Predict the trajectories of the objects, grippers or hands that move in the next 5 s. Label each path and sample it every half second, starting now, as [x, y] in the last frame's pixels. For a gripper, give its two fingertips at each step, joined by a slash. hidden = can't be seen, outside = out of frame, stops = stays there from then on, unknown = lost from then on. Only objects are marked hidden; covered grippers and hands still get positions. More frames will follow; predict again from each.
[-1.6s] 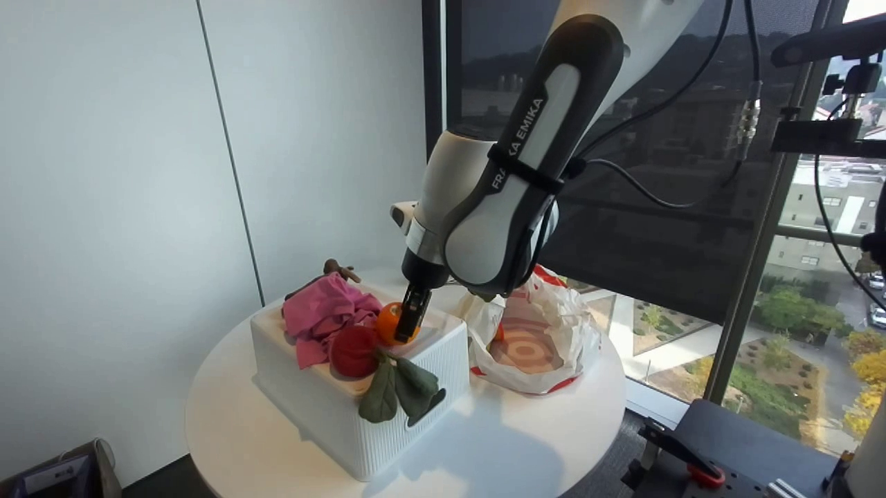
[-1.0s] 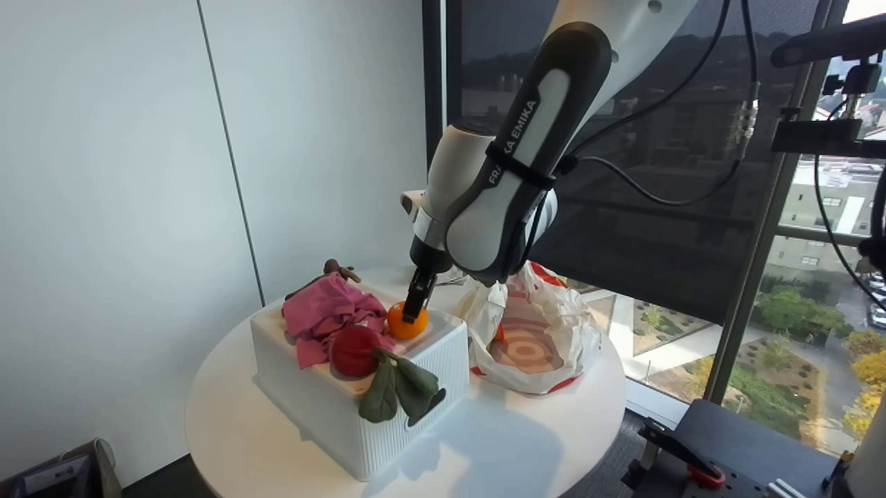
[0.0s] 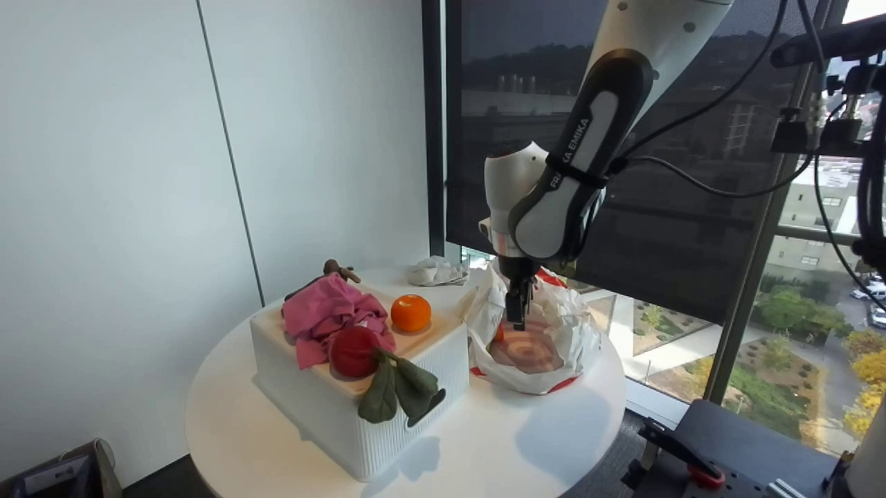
yellow tub with red-orange lid: [496, 335] [496, 335] [496, 335] [496, 335] [496, 335] [496, 335] hidden [527, 299] [507, 287] [439, 297] [370, 300]
gripper: [526, 299]/[519, 328] [523, 314]/[516, 342] [508, 322]/[503, 349] [496, 322]/[499, 348] [496, 320]/[502, 345] [493, 325]/[500, 346] [499, 327]/[503, 339] [524, 300]/[527, 312] [515, 281]/[518, 291] [444, 292]/[442, 304] [360, 301]/[354, 317]

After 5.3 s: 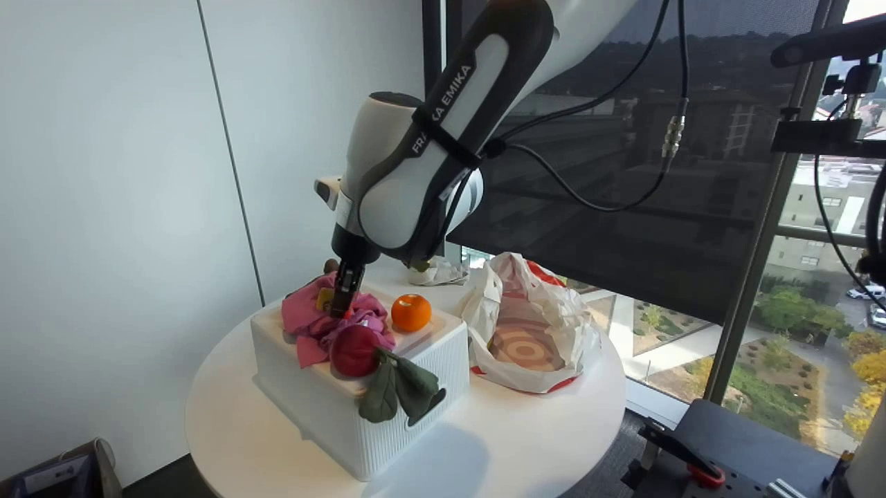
yellow tub with red-orange lid: [334, 300] [352, 304] [358, 309] [362, 314] stops
gripper: [340, 296]/[336, 314] [356, 289]/[355, 314] [370, 264]/[368, 299] [451, 226]/[449, 255] [546, 257]/[545, 283] [560, 320]/[557, 346] [507, 327]/[502, 352] [501, 322]/[502, 346] [485, 317]/[493, 342] [482, 326]/[492, 351] [472, 333]/[483, 358]

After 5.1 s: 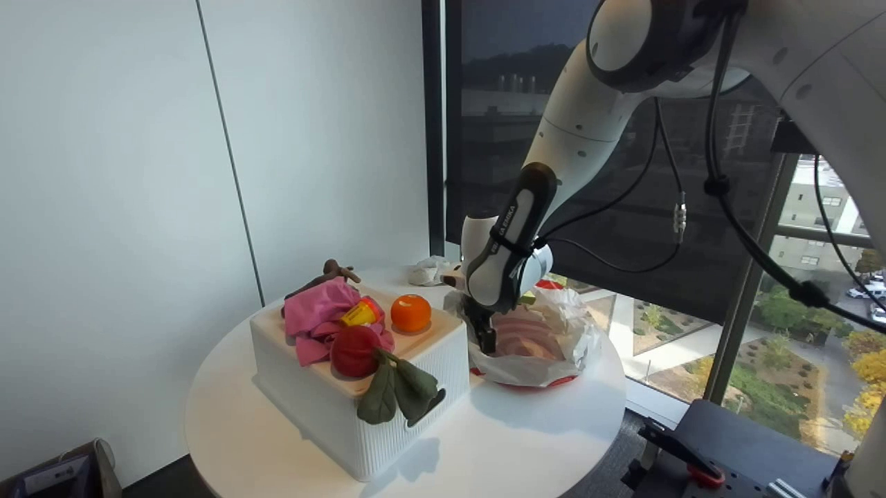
small yellow-green ball: [480, 339] [489, 330] [506, 313] [518, 281] [468, 274] [405, 289] [375, 280] [364, 281] [369, 292] stops
gripper: [472, 336]/[483, 359] [475, 339]/[484, 355] [501, 306]/[507, 322] [528, 277]/[535, 292] [456, 272]/[462, 290] [391, 282]/[392, 305] [346, 263]/[346, 289] [351, 264]/[351, 290] [345, 273]/[344, 301] [355, 262]/[352, 301] [390, 254]/[387, 289]

